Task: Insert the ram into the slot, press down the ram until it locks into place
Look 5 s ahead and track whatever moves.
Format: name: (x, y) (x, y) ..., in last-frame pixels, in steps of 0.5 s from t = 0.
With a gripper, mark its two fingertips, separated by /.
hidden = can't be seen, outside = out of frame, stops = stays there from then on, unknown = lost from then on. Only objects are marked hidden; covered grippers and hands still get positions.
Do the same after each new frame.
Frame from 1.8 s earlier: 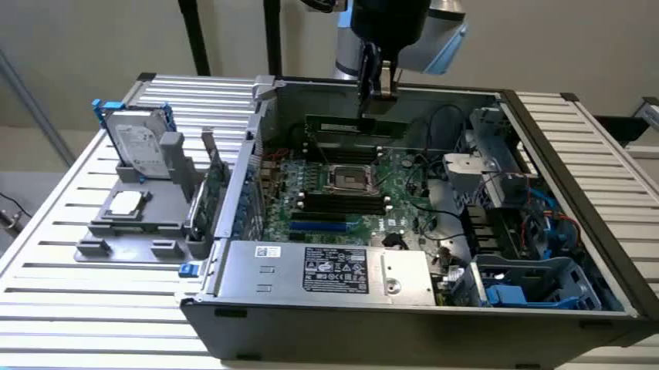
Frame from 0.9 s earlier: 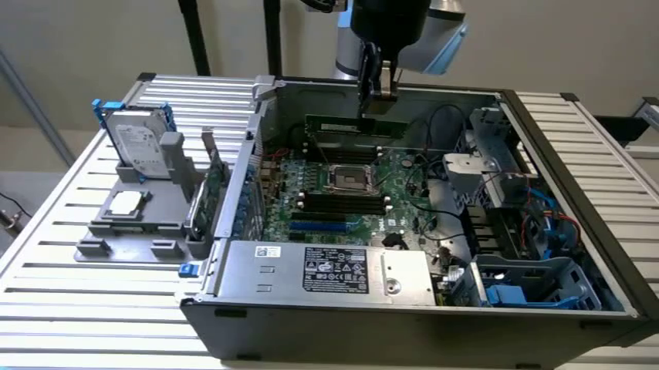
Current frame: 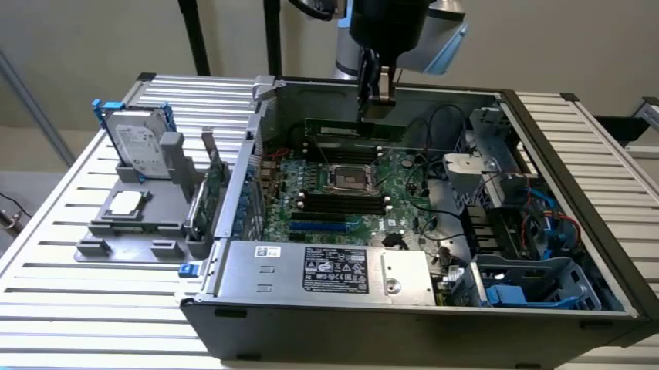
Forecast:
green RAM stick: (355, 131) (355, 135) (353, 139) (352, 143) (352, 147) (351, 152) (350, 157) (350, 162) (349, 168) (349, 173) (348, 179)
gripper: (363, 128)/(363, 130) (362, 133)/(362, 134) (361, 137)/(361, 139) (360, 142)/(360, 143) (359, 147)/(359, 148) (358, 151)/(358, 153) (357, 156)/(357, 158) (356, 161)/(357, 163) (356, 167)/(356, 169) (355, 172)/(355, 174) (354, 178)/(354, 179)

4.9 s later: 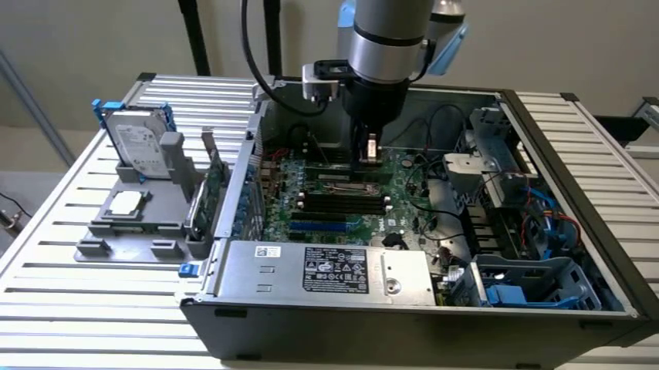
green RAM stick: (348, 178) (347, 182) (346, 187) (345, 191) (345, 195) stops
gripper: (354, 177)/(355, 178) (354, 182)/(354, 183) (353, 186)/(353, 188) (351, 190)/(352, 192) (351, 195)/(351, 196) (350, 197)/(351, 199) stops

